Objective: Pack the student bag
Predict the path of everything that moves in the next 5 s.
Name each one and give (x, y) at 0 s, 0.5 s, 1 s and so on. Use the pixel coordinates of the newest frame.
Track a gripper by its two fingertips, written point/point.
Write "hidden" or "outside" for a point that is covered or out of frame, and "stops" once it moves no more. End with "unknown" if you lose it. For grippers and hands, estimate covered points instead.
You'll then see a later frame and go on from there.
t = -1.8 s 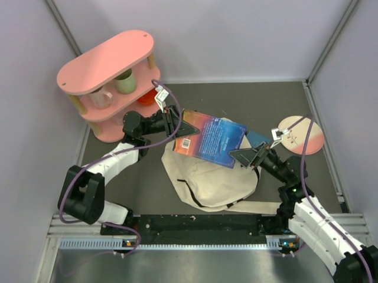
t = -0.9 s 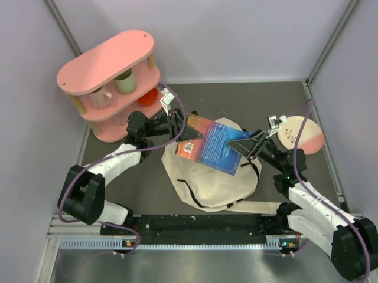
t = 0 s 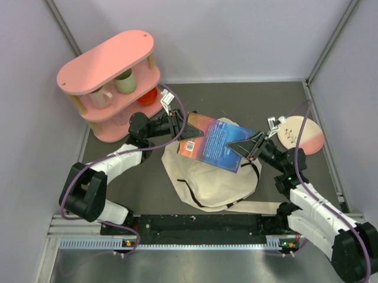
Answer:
blue and orange book: (215, 142) (234, 149) (287, 145) (290, 147) (284, 151) (281, 154) (278, 155) (276, 156) (274, 156) (272, 158) (271, 158)
cream canvas backpack: (213, 166) (213, 166) (213, 166) (209, 160) (194, 144) stops
robot's left gripper: (204, 132)/(204, 133) (181, 125)/(194, 128) (204, 158)/(218, 170) (222, 169)/(236, 180) (206, 153)/(221, 159) (214, 158)/(227, 171) (208, 162)/(221, 177) (204, 162)/(215, 174) (204, 159)/(215, 170) (206, 160)/(213, 167) (211, 159)/(214, 163)
robot's right gripper: (227, 143)/(227, 142) (242, 149)/(245, 150) (290, 147)/(294, 150) (297, 150)/(301, 153) (287, 154)/(291, 156) (284, 154)/(288, 157) (281, 156)/(285, 158) (280, 157)/(283, 159) (278, 157)/(282, 160) (276, 158)/(280, 161) (275, 158)/(279, 161)

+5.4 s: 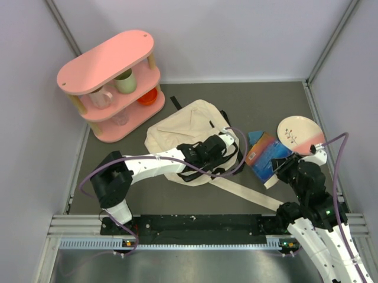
blue and orange book: (269, 159) (263, 159) (246, 160) (230, 161) (224, 155) (215, 153) (205, 148) (194, 143) (195, 144) (196, 145) hidden
robot's left gripper: (211, 160)/(211, 160) (209, 149)/(209, 149) (205, 127)/(205, 127) (206, 128)/(206, 128) (210, 128)/(210, 128) (211, 128)/(211, 128) (212, 130)/(212, 130) (211, 132)/(211, 132) (211, 134)/(211, 134) stops
robot's right gripper: (273, 159)/(277, 161) (268, 159)/(271, 161) (250, 152)/(251, 154) (240, 160)/(240, 163) (236, 154)/(236, 157) (223, 150)/(224, 153) (213, 141)/(214, 143) (199, 138)/(201, 141) (200, 148)/(205, 154) (205, 154)/(206, 156) (202, 141)/(203, 144)

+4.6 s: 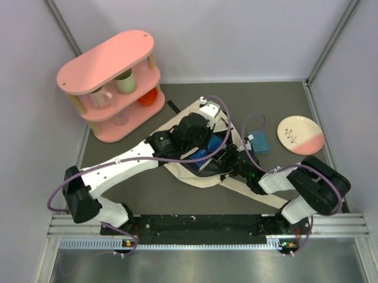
robot's left gripper: (211, 136)/(211, 136) (211, 136)/(211, 136) (211, 136)/(211, 136) (211, 137)/(211, 137) (209, 141)/(209, 141) stops
robot's right gripper: (208, 153)/(209, 155) (200, 142)/(201, 144) (199, 144)/(204, 150) (201, 147)/(203, 149) (207, 151)/(212, 155) (232, 158)/(239, 161) (230, 165)/(235, 167) (229, 164)/(232, 166) (227, 163)/(230, 165) (227, 166)/(227, 166) (230, 166)/(230, 166)

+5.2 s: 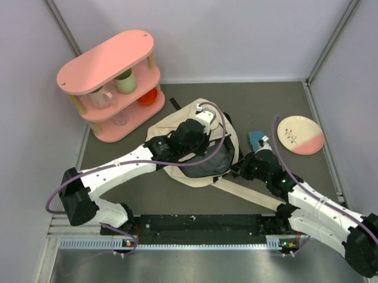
cream canvas backpack: (194, 144) (195, 146) (194, 150) (193, 152) (192, 155) stops
robot's left gripper: (208, 144)/(208, 144) (212, 159)/(212, 159) (190, 176)/(202, 184) (169, 161)/(188, 163) (160, 176)/(178, 173) (157, 165)/(176, 162) (164, 155)/(183, 155) (206, 163)/(222, 166) (215, 161)/(226, 161) (211, 160)/(226, 161) (210, 162)/(221, 163)
robot's right gripper: (230, 167)/(230, 167) (230, 177)/(230, 177) (239, 158)/(252, 163) (230, 153)/(243, 157) (228, 152)/(241, 156) (209, 176)/(220, 179) (233, 152)/(247, 157) (239, 154)/(254, 161) stops

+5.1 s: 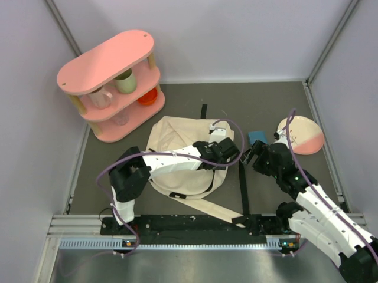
robot's left gripper: (210, 163)/(220, 164) (212, 164)/(215, 164) (212, 165)/(212, 165) (213, 162)/(213, 162) (214, 166)/(214, 166) (213, 170)/(213, 170) (207, 179)/(207, 179) (195, 185)/(199, 185) (199, 177)/(219, 177) (199, 178)/(215, 169) (206, 183)/(216, 175)
robot's right gripper: (241, 156)/(255, 163) (241, 156)/(255, 163) (239, 156)/(253, 163) (226, 161)/(239, 168) (219, 160)/(231, 168) (223, 160)/(223, 160) (223, 156)/(223, 156) (222, 153)/(225, 156) (225, 150)/(231, 153) (228, 157)/(234, 160) (228, 157)/(234, 160)

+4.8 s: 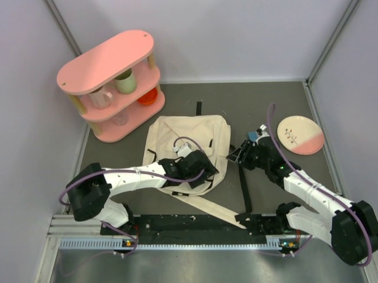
robot's left gripper: (204, 181)/(217, 172) (207, 182)/(212, 177) (207, 181)/(208, 180) (210, 177)/(210, 177) (210, 177)/(210, 177) (210, 176)/(210, 176) (210, 176)/(210, 176) (209, 178)/(209, 178) (202, 182)/(202, 182) stops
robot's right gripper: (228, 157)/(234, 160) (228, 157)/(234, 160) (228, 156)/(234, 160) (225, 158)/(232, 161) (216, 168)/(225, 172) (214, 164)/(222, 167) (217, 165)/(217, 165) (221, 159)/(221, 159) (220, 153)/(221, 153) (210, 162)/(222, 166) (204, 169)/(213, 172)

